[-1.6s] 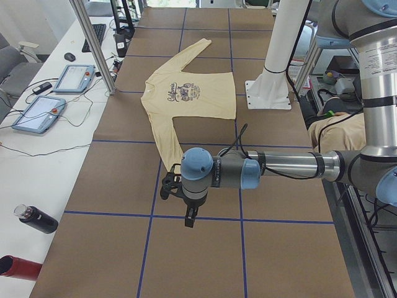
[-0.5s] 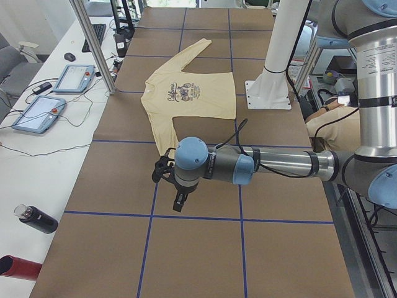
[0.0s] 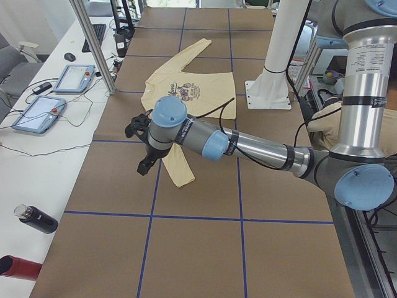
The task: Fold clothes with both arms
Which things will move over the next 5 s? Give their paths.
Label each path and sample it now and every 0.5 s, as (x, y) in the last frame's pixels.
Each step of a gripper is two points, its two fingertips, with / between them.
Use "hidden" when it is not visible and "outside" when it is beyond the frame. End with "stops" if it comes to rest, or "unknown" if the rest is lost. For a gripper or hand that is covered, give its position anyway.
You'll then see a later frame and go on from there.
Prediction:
robot's left gripper: (144, 172)/(160, 155) (133, 159)/(151, 145) (136, 157)/(156, 145) (137, 157)/(156, 145) (137, 157)/(157, 145) (137, 158)/(157, 145) (139, 160)/(158, 147) stops
robot's right gripper: outside outside (194, 12)/(192, 7) (194, 29)/(194, 24) (197, 35)/(197, 32) (202, 39)/(202, 35) (204, 40)/(203, 37) (203, 41)/(203, 38) stops

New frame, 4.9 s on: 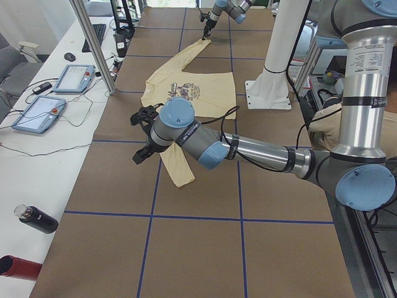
robot's left gripper: (140, 161)/(159, 148) (140, 161)/(159, 148) (140, 161)/(158, 148) (139, 162)/(158, 149) (139, 163)/(158, 150) (140, 164)/(158, 151) (139, 165)/(158, 152) (139, 165)/(158, 152) (145, 168)/(161, 154) (158, 172)/(171, 158) (170, 182)/(180, 167)
robot's right gripper: (203, 40)/(203, 40) (199, 35)/(199, 35) (184, 33)/(184, 33) (172, 52)/(172, 52) (164, 78)/(164, 78) (160, 84)/(160, 84) (161, 89)/(161, 88) (159, 91)/(163, 84) (158, 77)/(163, 68) (170, 47)/(171, 40) (187, 30)/(185, 23)

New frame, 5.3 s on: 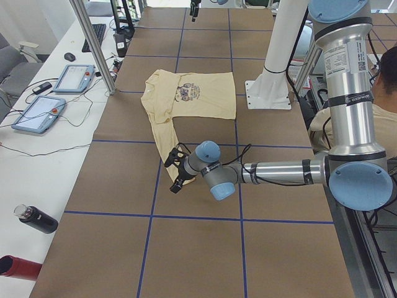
robot's left gripper: (172, 189)/(180, 173) (174, 186)/(178, 175) (174, 184)/(176, 178) (174, 185)/(175, 180) (174, 186)/(176, 181) (175, 187)/(177, 181) (176, 187)/(178, 181) (178, 188)/(180, 181) (179, 187)/(181, 182) (180, 184)/(180, 183) (182, 167)/(182, 167)

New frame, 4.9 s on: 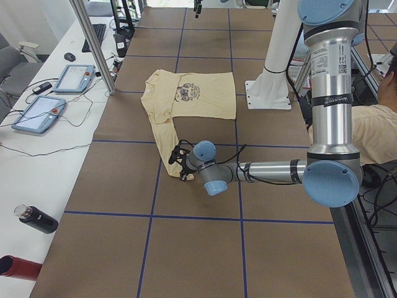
yellow long-sleeve shirt: (182, 106) (183, 103) (184, 100) (184, 98) (185, 96) stops
robot's left gripper: (182, 173)/(182, 173) (181, 139)/(181, 139) (175, 94)/(175, 94) (170, 67)/(170, 67) (170, 60)/(170, 60) (175, 61)/(175, 61) (176, 60)/(176, 60) (174, 64)/(174, 61) (171, 74)/(171, 73) (184, 90)/(185, 79) (204, 98)/(205, 86)
robot's right gripper: (197, 18)/(195, 12) (197, 18)/(195, 12) (196, 18)/(195, 12) (196, 19)/(195, 12) (196, 19)/(195, 12) (196, 19)/(195, 12) (196, 18)/(194, 12) (196, 18)/(194, 12) (195, 19)/(194, 13) (197, 27)/(197, 22) (210, 43)/(211, 38)

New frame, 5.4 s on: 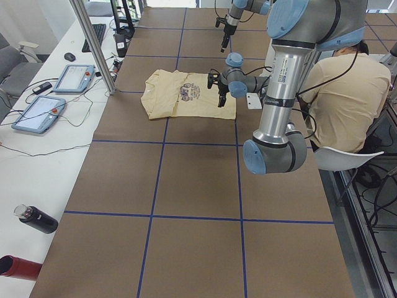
robot's left gripper: (219, 107)/(220, 95) (230, 115)/(229, 105) (232, 119)/(231, 111) (232, 120)/(232, 113) (232, 117)/(232, 117) (232, 114)/(232, 114) (233, 110)/(233, 110) stops
robot's right gripper: (222, 52)/(222, 46) (226, 56)/(226, 50) (226, 58)/(227, 51) (226, 59)/(227, 52) (226, 59)/(227, 52) (226, 64)/(227, 57) (230, 71)/(230, 65) (232, 73)/(233, 70) (233, 74)/(233, 72) stops

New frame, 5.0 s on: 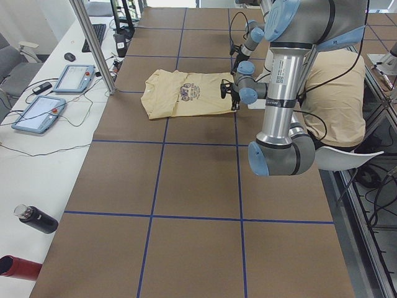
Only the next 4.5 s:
yellow long-sleeve shirt: (186, 94) (194, 93) (201, 92) (206, 93) (204, 95) (201, 98) stops
robot's left gripper: (233, 110)/(232, 110) (233, 108)/(233, 108) (240, 90)/(240, 90) (257, 74)/(257, 74) (241, 89)/(241, 89) (217, 95)/(217, 94) (202, 94)/(202, 94) (189, 103)/(189, 103) (183, 113)/(183, 112) (180, 112)/(180, 112)
robot's right gripper: (231, 74)/(232, 74) (230, 74)/(230, 74) (233, 60)/(233, 60) (247, 44)/(247, 44) (229, 57)/(229, 57) (206, 57)/(206, 57) (197, 57)/(197, 57) (188, 66)/(188, 66) (183, 70)/(183, 70) (181, 68)/(181, 68)

